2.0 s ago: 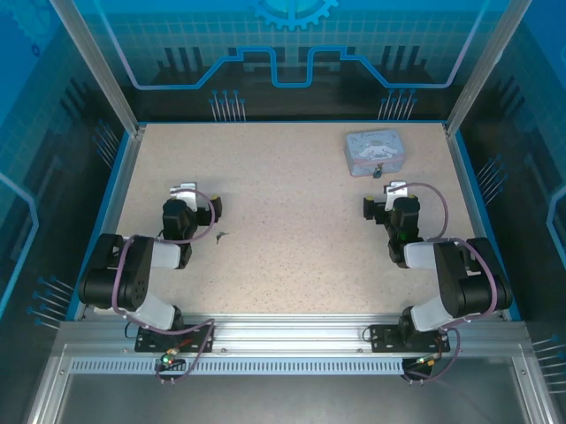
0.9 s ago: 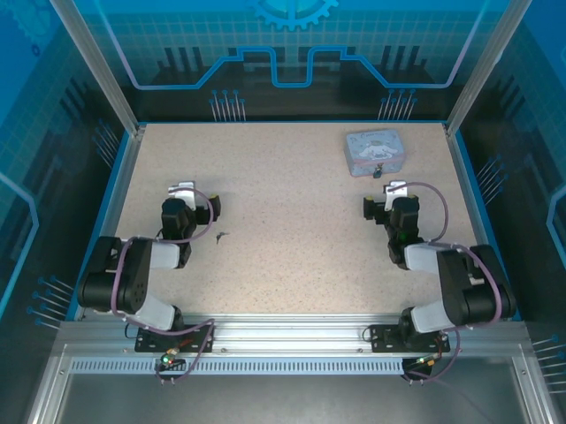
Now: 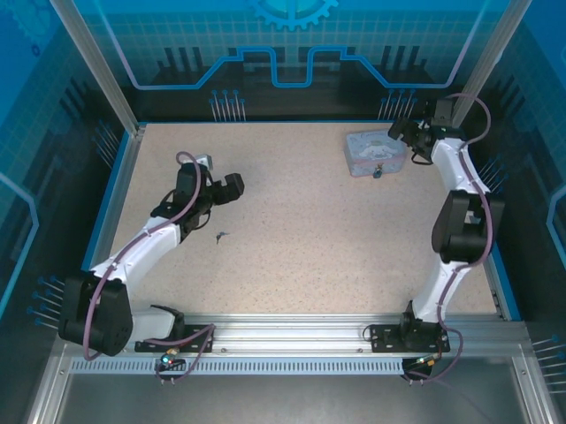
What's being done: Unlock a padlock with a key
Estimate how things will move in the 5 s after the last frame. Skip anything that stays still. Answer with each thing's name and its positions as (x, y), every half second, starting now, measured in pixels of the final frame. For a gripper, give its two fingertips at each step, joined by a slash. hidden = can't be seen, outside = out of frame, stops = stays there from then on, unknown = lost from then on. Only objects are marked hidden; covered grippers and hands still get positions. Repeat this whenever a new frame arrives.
blue and pink tin box: (375, 153) (375, 153) (357, 153) (301, 181) (284, 191) (281, 192) (293, 193) stops
small metal padlock: (378, 172) (378, 172) (358, 172) (303, 203) (287, 212) (283, 214) (298, 215) stops
robot's left gripper: (205, 185)/(234, 178) (220, 189)/(248, 182) (226, 186)/(254, 179) (237, 177)/(265, 170) (248, 171)/(274, 164) (247, 185)/(273, 178) (261, 190)/(287, 185) stops
robot's right gripper: (401, 131)/(426, 147) (396, 124)/(416, 140) (376, 135)/(391, 145) (314, 164)/(333, 168) (320, 177)/(337, 187) (305, 180)/(321, 191) (313, 190)/(329, 201) (311, 179)/(328, 189) (313, 187)/(329, 196) (310, 178)/(328, 188) (308, 188)/(324, 199)

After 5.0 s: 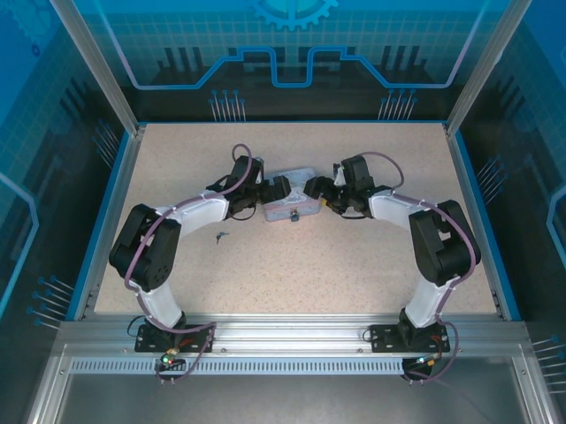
small keys on a ring: (221, 236) (221, 236) (221, 236) (221, 236) (221, 236) (221, 236) (221, 236) (221, 236) (221, 236) (233, 229) (248, 221)
robot's left gripper: (259, 191)/(285, 185) (259, 191)/(285, 184) (258, 191)/(284, 184) (262, 192)/(288, 185) (249, 185)/(275, 175) (213, 209)/(244, 203) (209, 236)/(230, 237) (209, 230)/(226, 232) (211, 232)/(225, 234) (214, 233)/(224, 235) (221, 233)/(221, 233)
robot's right gripper: (308, 188)/(324, 199) (307, 189)/(322, 200) (305, 187)/(320, 197) (306, 201)/(323, 211) (334, 188)/(359, 202) (308, 222)/(331, 228) (294, 232)/(316, 235) (295, 231)/(318, 234) stops

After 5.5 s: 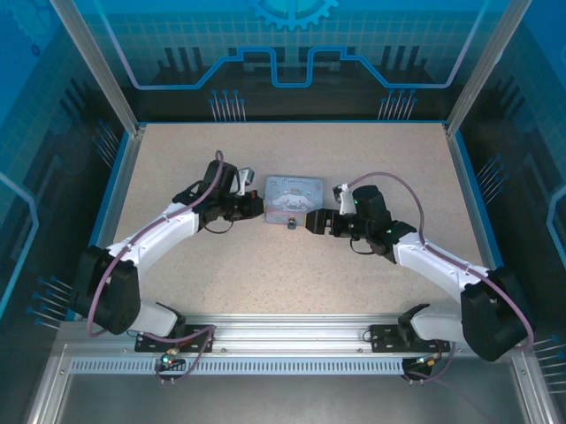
small keys on a ring: (264, 213) (292, 214) (303, 212) (304, 210) (304, 208) (305, 203) (308, 189) (299, 184) (297, 183) stops
robot's left gripper: (262, 205)/(262, 205) (293, 207)/(293, 207) (302, 205)/(302, 205) (303, 205)/(303, 205) (304, 206)/(304, 206) (299, 205)/(308, 207) (276, 188)/(290, 192) (288, 190)/(295, 192) (293, 187)/(296, 188) (294, 185)/(294, 185) (292, 181)/(293, 181)
robot's right gripper: (307, 216)/(326, 219) (314, 200)/(325, 204) (308, 196)/(315, 200) (307, 192)/(314, 196) (303, 191)/(308, 195) (307, 192)/(307, 192) (312, 174)/(312, 174) (298, 175)/(298, 175) (293, 178)/(293, 178) (291, 176)/(291, 176) (301, 170)/(307, 174)

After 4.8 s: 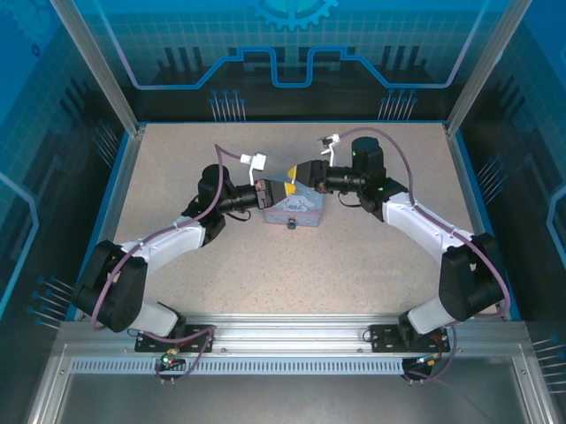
small keys on a ring: (294, 182) (294, 183) (297, 187) (298, 189) (297, 193) (295, 197) (299, 197) (301, 194) (300, 191) (295, 193) (291, 196)
robot's left gripper: (294, 183)/(294, 183) (293, 181)/(293, 181) (299, 186)/(299, 186) (300, 185)/(300, 185) (299, 184)/(299, 183) (299, 182)/(302, 178) (290, 177)/(294, 171) (280, 190)/(285, 182) (282, 195)/(282, 183) (295, 201)/(290, 186) (297, 197)/(291, 182)
robot's right gripper: (291, 170)/(296, 174) (304, 183)/(309, 184) (302, 188)/(309, 186) (299, 192)/(302, 192) (301, 192)/(301, 192) (297, 195)/(297, 195) (300, 195)/(300, 195) (306, 190)/(306, 190) (305, 187)/(305, 187) (298, 186)/(298, 186) (293, 190)/(293, 190)

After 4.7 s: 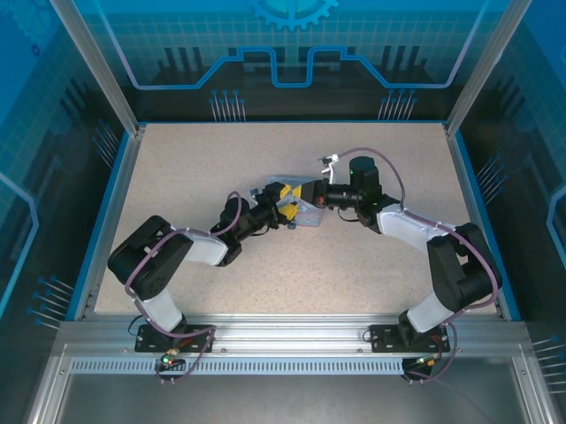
small keys on a ring: (292, 193) (290, 198) (291, 201) (292, 201) (291, 196) (289, 184) (288, 187) (284, 186) stops
robot's left gripper: (295, 199)/(290, 184) (297, 194)/(292, 182) (296, 191)/(293, 184) (294, 188)/(293, 186) (290, 183)/(290, 183) (289, 166)/(289, 166) (285, 170)/(286, 170) (279, 170)/(279, 170) stops
robot's right gripper: (296, 190)/(296, 190) (293, 195)/(293, 195) (294, 199)/(294, 199) (295, 201)/(295, 201) (295, 200)/(297, 202) (307, 195)/(314, 201) (304, 180)/(308, 186) (295, 177)/(298, 182) (289, 179)/(291, 183) stops

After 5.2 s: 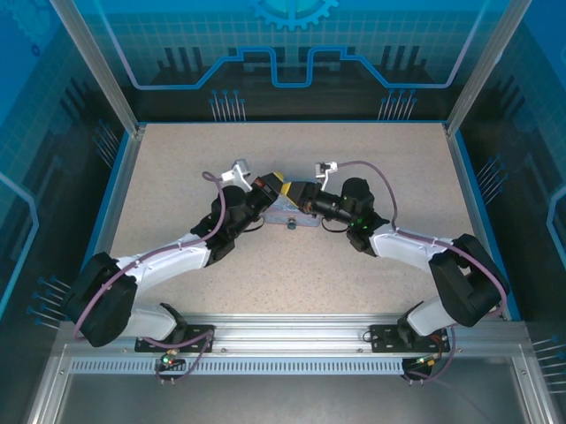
robot's left gripper: (278, 172)/(278, 172) (276, 171)/(278, 170) (268, 161)/(275, 153) (286, 168)/(290, 165) (292, 169)/(294, 167) (294, 168)/(294, 168) (292, 173)/(292, 173) (281, 173)/(281, 172) (277, 172)/(277, 172) stops
robot's right gripper: (284, 184)/(285, 186) (283, 185)/(283, 185) (298, 183)/(298, 183) (298, 187)/(298, 187) (297, 185)/(297, 185) (296, 185)/(296, 185) (308, 176)/(312, 185) (310, 174)/(317, 187) (290, 170)/(294, 176) (285, 175)/(288, 180) (285, 177)/(287, 182)

